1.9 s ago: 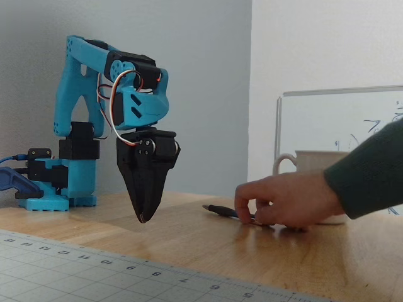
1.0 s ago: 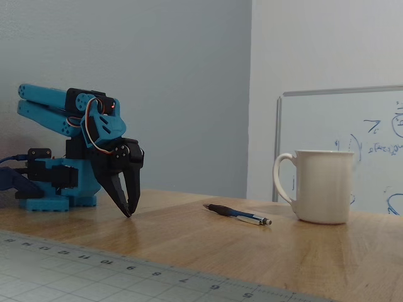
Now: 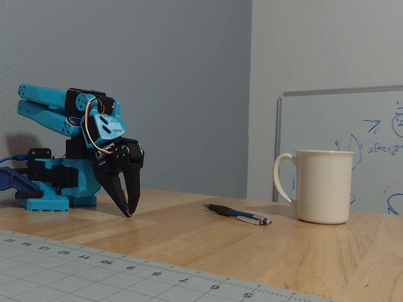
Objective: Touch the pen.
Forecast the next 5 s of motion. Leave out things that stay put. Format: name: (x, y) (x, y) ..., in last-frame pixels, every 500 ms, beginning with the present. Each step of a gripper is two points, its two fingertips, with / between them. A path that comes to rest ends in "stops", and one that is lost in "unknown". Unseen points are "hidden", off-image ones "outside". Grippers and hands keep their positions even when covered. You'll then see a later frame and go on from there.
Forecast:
gripper: (129, 218)/(129, 218) (129, 218)/(129, 218) (133, 212)/(133, 212) (157, 185)/(157, 185) (219, 186)/(219, 186) (245, 207)/(245, 207) (244, 214)/(244, 214) (251, 207)/(251, 207) stops

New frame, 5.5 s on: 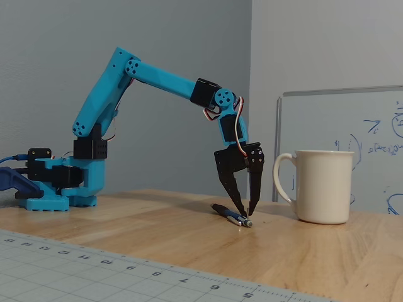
gripper: (248, 215)/(248, 215) (248, 215)/(248, 214) (240, 200)/(240, 200) (230, 199)/(230, 199) (228, 202)/(229, 202) (228, 202)/(229, 202) (229, 201)/(230, 201) (233, 201)/(233, 201) (230, 210)/(230, 210) stops

